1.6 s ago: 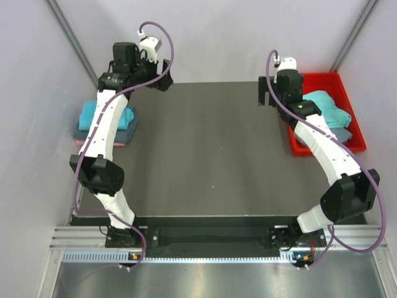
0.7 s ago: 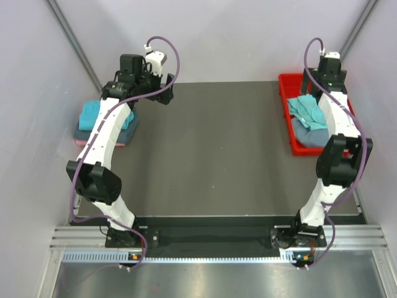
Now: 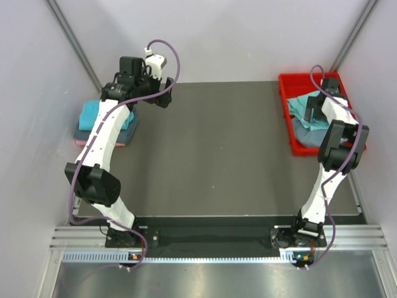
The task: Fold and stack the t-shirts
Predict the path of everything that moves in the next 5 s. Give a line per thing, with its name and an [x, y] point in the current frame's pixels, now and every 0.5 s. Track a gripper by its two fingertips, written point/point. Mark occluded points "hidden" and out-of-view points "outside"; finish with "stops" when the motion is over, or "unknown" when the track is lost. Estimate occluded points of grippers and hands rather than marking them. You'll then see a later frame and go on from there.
turquoise t-shirt: [318, 110] [275, 88] [232, 66] [205, 141] [204, 154] [204, 154] [204, 154] [205, 153] [208, 152] [216, 146] [218, 145]
robot's left gripper: [152, 92]/[171, 100] [153, 93]/[172, 100] [152, 92]/[172, 95] [149, 93]/[170, 94] [154, 127]/[173, 127] [150, 116]/[170, 118] [150, 116]/[170, 118] [150, 116]/[170, 117] [150, 111]/[170, 112] stops
robot's right gripper: [312, 122]/[332, 124] [319, 120]/[319, 120] [273, 49]/[273, 49] [231, 101]/[244, 91] [225, 147]/[229, 139] [217, 173]/[218, 166] [231, 150]/[236, 146] [235, 150]/[241, 147] [244, 145]/[244, 145] [238, 122]/[243, 117] [236, 140]/[240, 136]

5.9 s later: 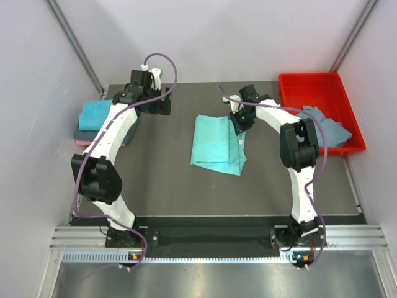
turquoise t-shirt: [218, 145] [218, 145] [233, 119] [222, 102] [221, 116] [225, 115] [227, 114] [228, 114] [228, 114] [237, 104] [242, 102]
robot's left gripper: [150, 109]/[170, 111] [151, 107]/[170, 109] [153, 106]/[172, 107] [151, 102]/[171, 103] [159, 121]/[176, 123] [166, 146]/[181, 150] [180, 140]/[193, 140] [185, 141]/[194, 141] [191, 142]/[191, 142] [183, 102]/[183, 102] [163, 84]/[163, 84]
robot's right gripper: [237, 134]/[239, 133] [238, 135]/[238, 135] [233, 77]/[233, 77] [224, 36]/[224, 36] [236, 76]/[236, 76] [254, 71]/[254, 71] [263, 72]/[263, 72] [264, 71]/[264, 71] [264, 72]/[264, 72] [274, 62]/[274, 62] [294, 37]/[294, 37]

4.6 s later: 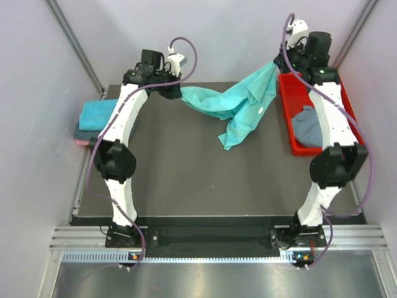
turquoise t-shirt: [239, 102] [243, 102] [237, 142] [234, 162] [236, 156] [236, 156] [236, 156] [236, 156] [236, 156] [236, 155] [230, 135]
robot's left gripper: [181, 97]/[181, 97] [157, 77]/[157, 77] [168, 114]/[168, 114] [180, 126]/[185, 130] [177, 117]/[184, 120] [188, 117]/[194, 119] [191, 121]/[197, 123] [192, 123]/[197, 125] [198, 123]/[201, 123] [201, 117]/[201, 117] [172, 83]/[172, 83]
robot's right gripper: [274, 61]/[274, 61] [299, 32]/[299, 32] [267, 87]/[267, 87] [264, 116]/[264, 116] [275, 110]/[275, 110] [275, 110]/[275, 110] [275, 109]/[275, 109] [275, 109]/[275, 109] [276, 108]/[276, 108] [276, 108]/[276, 108] [277, 97]/[277, 97]

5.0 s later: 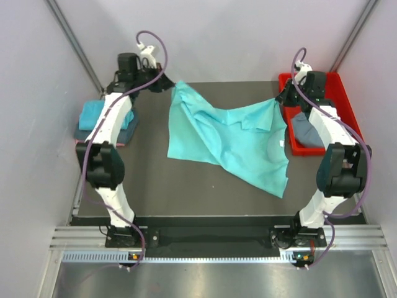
turquoise t-shirt: [231, 138] [223, 101] [210, 126] [219, 159] [219, 131] [214, 128] [211, 135] stops
robot's left gripper: [175, 85]/[175, 85] [148, 81]/[148, 81] [133, 99]/[133, 99] [142, 118]/[142, 118] [157, 102]/[157, 102] [163, 139]/[167, 140] [156, 144]/[161, 144] [152, 156]/[157, 155] [155, 153]/[160, 151] [156, 153]/[160, 151] [157, 155]/[160, 154]
robot's right gripper: [277, 99]/[277, 99] [280, 61]/[280, 61] [284, 74]/[284, 74] [284, 92]/[284, 92] [269, 74]/[269, 74] [250, 117]/[250, 117] [246, 106]/[246, 106] stops

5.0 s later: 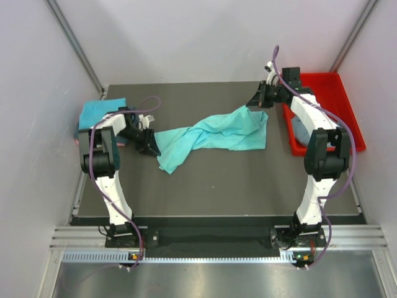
turquoise t-shirt: [211, 135] [211, 134] [211, 134] [210, 134] [210, 134] [210, 134] [210, 134] [210, 134] [211, 132] [215, 122] [211, 137]
robot's left gripper: [158, 156]/[161, 155] [161, 158]/[161, 158] [153, 139]/[153, 139] [151, 139]/[151, 139] [152, 139]/[152, 139] [152, 139]/[152, 139] [152, 139]/[152, 139] [152, 139]/[152, 139] [152, 135]/[152, 135] [148, 101]/[148, 101] [153, 120]/[153, 120]
robot's right gripper: [247, 105]/[247, 105] [247, 105]/[247, 105] [250, 103]/[250, 103] [262, 111]/[266, 112] [260, 123]/[262, 124] [258, 126]/[260, 127] [255, 126]/[257, 128] [252, 128]/[254, 129] [254, 123]/[254, 123] [268, 86]/[268, 86] [264, 150]/[264, 150]

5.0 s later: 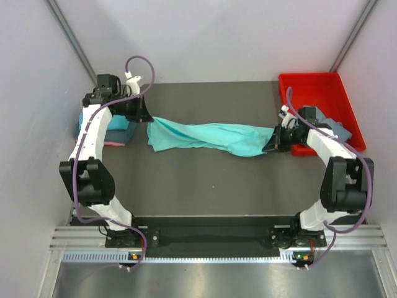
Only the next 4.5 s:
turquoise t-shirt: [211, 137] [210, 138] [210, 139] [210, 139] [210, 139] [210, 139] [209, 138] [211, 129] [205, 107] [229, 135]
robot's left gripper: [153, 120]/[153, 120] [155, 123]/[155, 123] [155, 120]/[155, 120] [156, 119]/[156, 119] [155, 119]/[155, 119] [155, 119]/[155, 119] [155, 119]/[155, 119] [150, 100]/[150, 100] [119, 78]/[119, 78] [97, 86]/[97, 86]
robot's right gripper: [264, 150]/[264, 150] [261, 131]/[263, 132] [261, 136]/[264, 137] [261, 161]/[265, 163] [262, 161]/[266, 163] [262, 162]/[264, 163] [262, 160]/[262, 160] [267, 109]/[267, 109] [293, 60]/[293, 60] [349, 80]/[349, 80]

